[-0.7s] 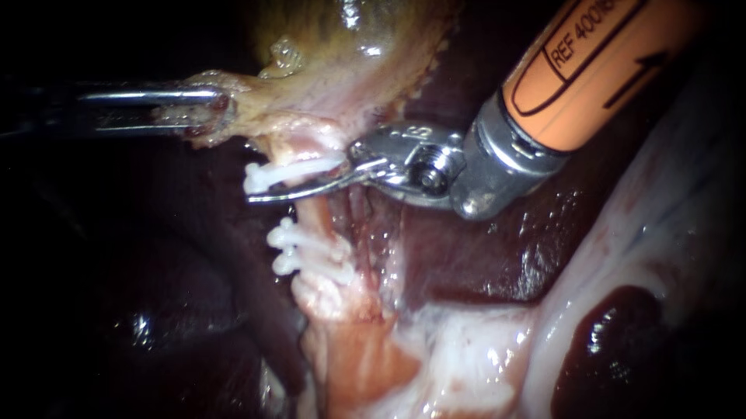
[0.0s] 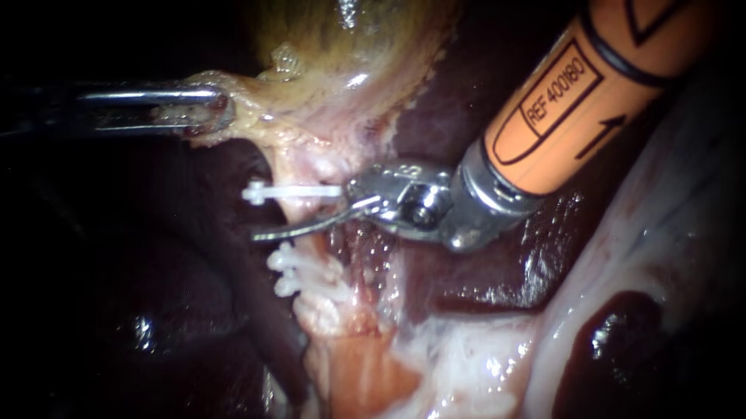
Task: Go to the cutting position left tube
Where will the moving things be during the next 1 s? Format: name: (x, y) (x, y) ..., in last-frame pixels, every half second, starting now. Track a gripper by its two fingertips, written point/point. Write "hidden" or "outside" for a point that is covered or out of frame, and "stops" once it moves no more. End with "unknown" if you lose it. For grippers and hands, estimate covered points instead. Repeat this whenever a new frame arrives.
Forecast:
right gripper: (252, 239)/(254, 198) (255, 272)/(246, 218) (224, 263)/(224, 209)

